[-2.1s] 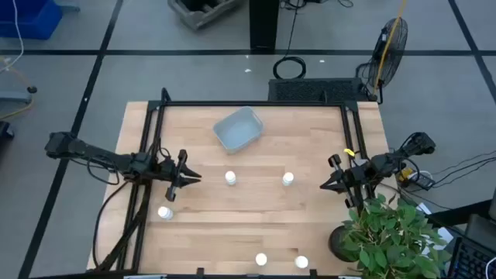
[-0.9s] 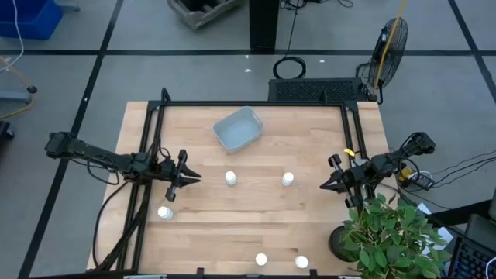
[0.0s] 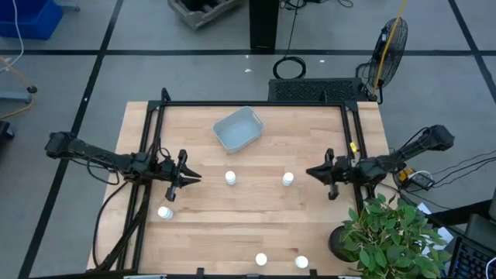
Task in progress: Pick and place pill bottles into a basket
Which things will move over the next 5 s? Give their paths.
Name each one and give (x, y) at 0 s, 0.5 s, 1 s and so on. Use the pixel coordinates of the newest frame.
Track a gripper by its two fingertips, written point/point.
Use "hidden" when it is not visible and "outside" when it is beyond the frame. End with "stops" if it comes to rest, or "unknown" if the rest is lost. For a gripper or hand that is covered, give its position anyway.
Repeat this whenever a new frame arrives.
white pill bottle: (288, 179) (288, 179) (288, 179) (287, 180) (286, 180) (284, 177) (272, 157) (253, 139) (241, 124) stops
robot's right gripper: (306, 171)/(306, 170) (289, 180)/(292, 166) (287, 183)/(290, 169) (285, 183)/(288, 169) (285, 182)/(288, 171) (281, 180)/(283, 173) (271, 159)/(273, 152) (251, 139)/(254, 133) (238, 124)/(241, 118) (238, 120)/(241, 115) (240, 120)/(244, 114)

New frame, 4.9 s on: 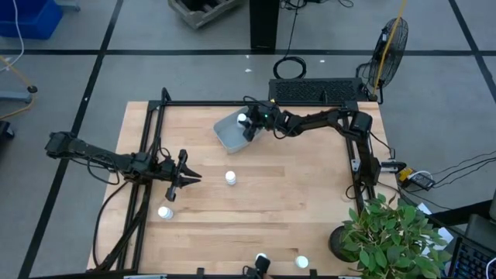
robot's right gripper: (240, 120)/(243, 114) (240, 121)/(243, 115) (238, 123)/(242, 116) (231, 142)/(233, 133) (229, 177)/(228, 162) (231, 179)/(231, 163) (229, 181)/(230, 166) (228, 181)/(229, 165) (229, 183)/(230, 168) (228, 182)/(229, 168) (228, 179)/(229, 172)

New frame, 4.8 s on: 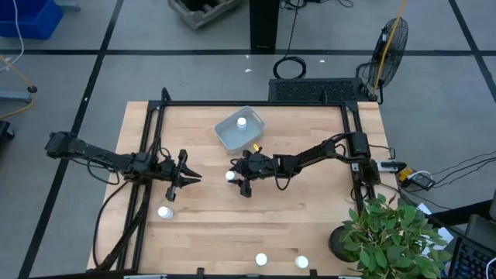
white pill bottle: (230, 177) (229, 177) (229, 152) (237, 143) (244, 134) (251, 126) (250, 127) (247, 126) (245, 126) (241, 125) (236, 123)
robot's right gripper: (228, 180)/(229, 170) (226, 178)/(227, 170) (227, 152)/(228, 144) (236, 128)/(239, 122) (247, 123)/(250, 118) (248, 125)/(251, 120) (247, 126)/(251, 121) (247, 130)/(250, 125) (242, 128)/(246, 122) (235, 123)/(238, 117) (228, 124)/(232, 119)

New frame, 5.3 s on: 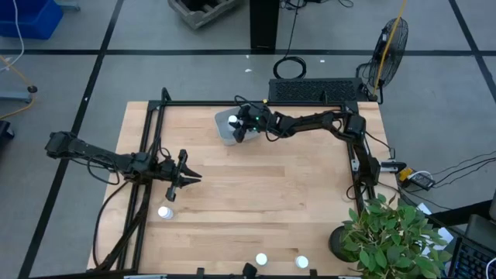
white pill bottle: (233, 122) (234, 124) (234, 126) (236, 128) (238, 128) (240, 127) (241, 127) (242, 126) (243, 127) (243, 129) (239, 133)
robot's right gripper: (229, 122)/(233, 117) (229, 124)/(233, 118) (228, 125)/(232, 118) (229, 127)/(234, 119) (231, 133)/(235, 125) (236, 127)/(242, 121) (237, 132)/(243, 126) (241, 130)/(247, 124) (243, 133)/(249, 127) (243, 136)/(248, 129) (243, 134)/(244, 132)

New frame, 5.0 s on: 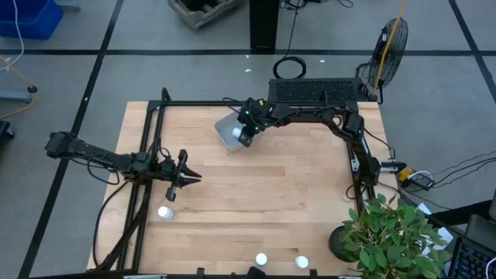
white pill bottle: (239, 133) (238, 139) (239, 140) (241, 141) (241, 140) (238, 137) (236, 151) (235, 177) (232, 192) (227, 201) (226, 205)
robot's left gripper: (202, 177)/(201, 180) (202, 177)/(201, 180) (202, 177)/(201, 180) (202, 177)/(201, 180) (202, 177)/(201, 180) (202, 177)/(201, 180) (202, 177)/(201, 180) (200, 175)/(199, 177) (201, 184)/(200, 186) (206, 193)/(205, 195) (225, 204)/(223, 212)
robot's right gripper: (243, 134)/(244, 132) (240, 139)/(241, 135) (240, 146)/(242, 134) (242, 146)/(245, 136) (243, 144)/(244, 138) (242, 140)/(243, 133) (237, 152)/(236, 144) (238, 178)/(237, 169) (239, 201)/(237, 193) (233, 205)/(231, 198) (231, 206)/(229, 199)

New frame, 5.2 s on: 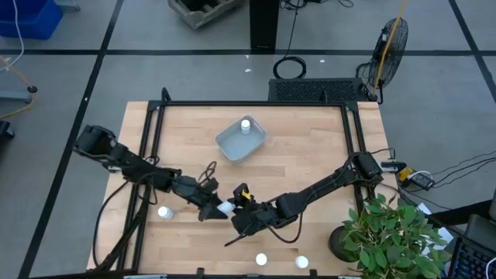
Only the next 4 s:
white pill bottle: (226, 207) (231, 209) (230, 212) (228, 213) (227, 212) (225, 204) (217, 200) (215, 197) (216, 196)
robot's left gripper: (229, 210)/(228, 218) (230, 214)/(230, 219) (231, 213)/(230, 220) (229, 216)/(229, 221) (229, 214)/(228, 221) (226, 201)/(227, 210) (218, 197)/(220, 206) (214, 193)/(218, 202) (218, 192)/(221, 202)
robot's right gripper: (232, 208)/(229, 200) (236, 210)/(233, 203) (236, 213)/(232, 205) (234, 215)/(231, 207) (232, 217)/(230, 204) (225, 211)/(224, 197) (217, 206)/(215, 191) stops

